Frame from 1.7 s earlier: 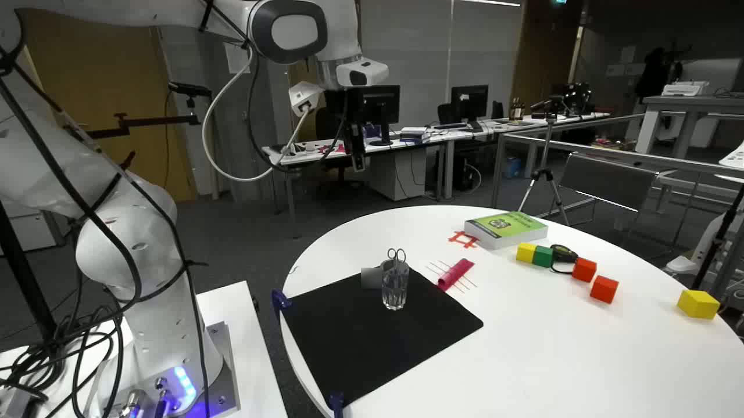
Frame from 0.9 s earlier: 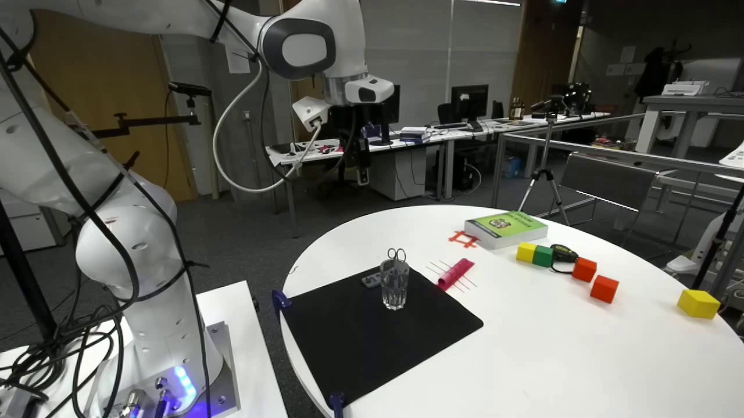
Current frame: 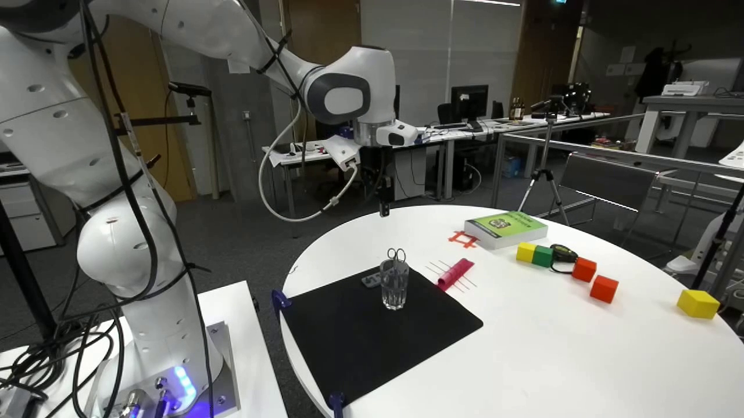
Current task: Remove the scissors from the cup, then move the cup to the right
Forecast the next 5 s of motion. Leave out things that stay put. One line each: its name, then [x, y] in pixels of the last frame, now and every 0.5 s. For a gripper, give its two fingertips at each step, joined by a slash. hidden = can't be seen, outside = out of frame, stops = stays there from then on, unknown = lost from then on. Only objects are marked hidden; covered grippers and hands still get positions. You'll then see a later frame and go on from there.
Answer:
gripper: [386, 216]/[372, 200] [388, 218]/[374, 202] [398, 246]/[392, 227] [397, 264]/[400, 246] [397, 263]/[402, 244] [396, 262]/[402, 243] [395, 263]/[400, 245] [400, 262]/[402, 255] [402, 259]/[402, 259] [401, 258]/[401, 257] [388, 251]/[388, 241]

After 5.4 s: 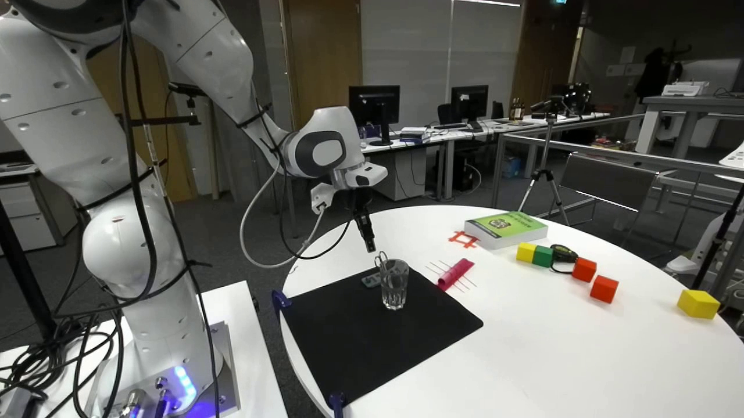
gripper: [374, 250]/[367, 236] [372, 253]/[354, 244] [376, 254]/[353, 248] [390, 255]/[365, 250] [396, 262]/[372, 258] [393, 270]/[369, 264] [384, 269]/[363, 260] [386, 261]/[366, 253] [387, 259]/[373, 254] [383, 257]/[381, 257] [386, 254]/[384, 254]

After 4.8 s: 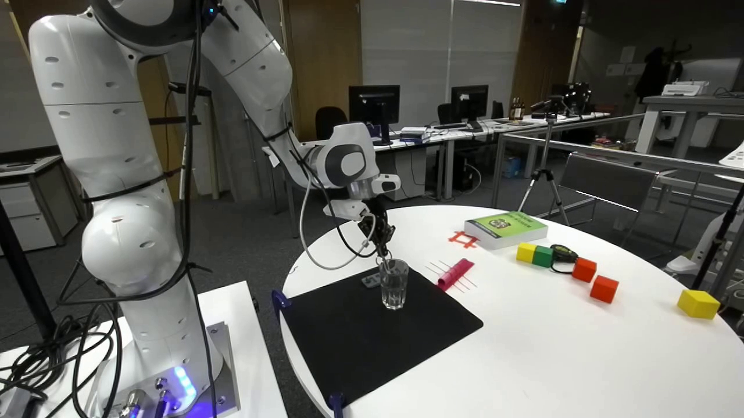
metal scissors: [389, 275] [393, 269] [396, 255] [396, 239] [401, 221] [411, 229] [399, 254] [371, 285] [357, 300] [350, 311] [347, 320]
gripper: [385, 255]/[384, 255] [388, 248]/[387, 248] [391, 234]/[390, 233] [388, 218]/[387, 217] [394, 200]/[393, 200] [408, 206]/[407, 206] [393, 233]/[393, 233] [364, 260]/[364, 260] [354, 272]/[354, 271] [347, 282]/[347, 282] [345, 292]/[345, 292]

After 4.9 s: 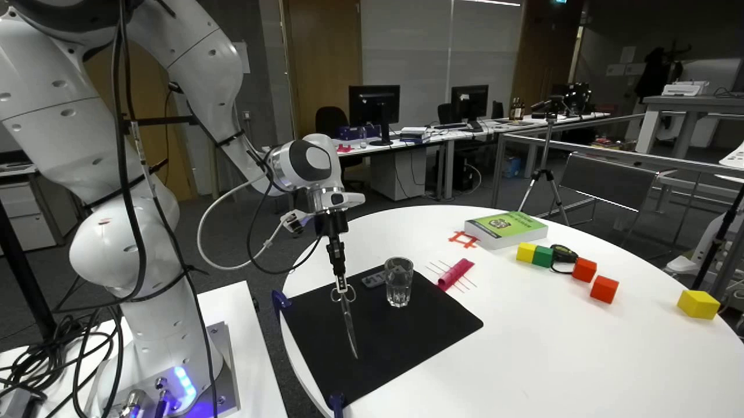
metal scissors: [348, 319] [343, 327] [343, 329] [344, 330] [344, 336] [344, 342] stops
gripper: [345, 291]/[345, 291] [341, 299]/[341, 298] [341, 302]/[341, 301] [344, 301]/[343, 297] [345, 296]/[344, 291] [349, 290]/[348, 285] [354, 268]/[353, 261] [366, 247]/[363, 236] [383, 237]/[380, 222] [394, 240]/[389, 223] [393, 247]/[392, 228]

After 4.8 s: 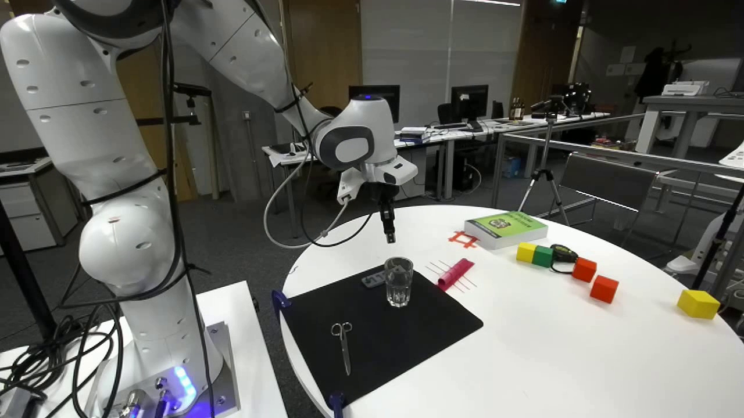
clear glass cup: [399, 282] [399, 282] [399, 282] [399, 282] [399, 282] [399, 282] [399, 282] [399, 281] [399, 281] [404, 271] [408, 262]
gripper: [393, 242]/[391, 223] [389, 263]/[390, 244] [384, 272]/[386, 253] [390, 271]/[390, 252] [396, 274]/[395, 254] [399, 275]/[397, 255] [399, 275]/[396, 255] [403, 276]/[401, 256] [404, 275]/[402, 259] [404, 270]/[402, 254] [412, 255]/[409, 239]

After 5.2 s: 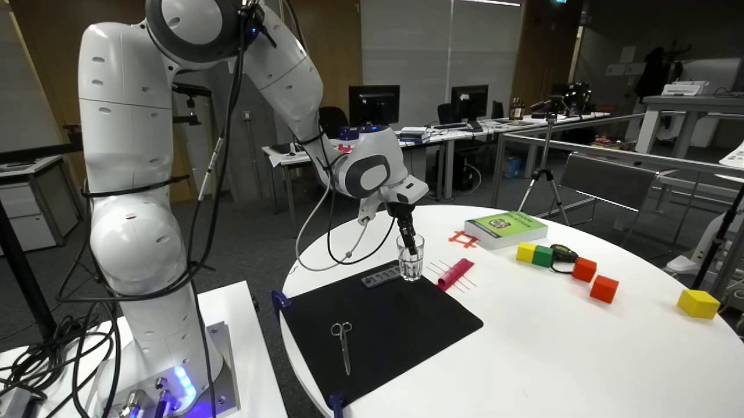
clear glass cup: [410, 258] [423, 251] [436, 243] [448, 253] [464, 263] [477, 283] [488, 301] [497, 314] [497, 321] stops
gripper: [415, 253]/[413, 236] [426, 247]/[425, 231] [439, 240]/[439, 222] [450, 248]/[452, 230] [468, 259]/[471, 239] [481, 280]/[484, 260] [491, 300]/[494, 278] [502, 309]/[505, 287] [501, 320]/[504, 297] [506, 315]/[509, 290] [498, 289]/[501, 266]

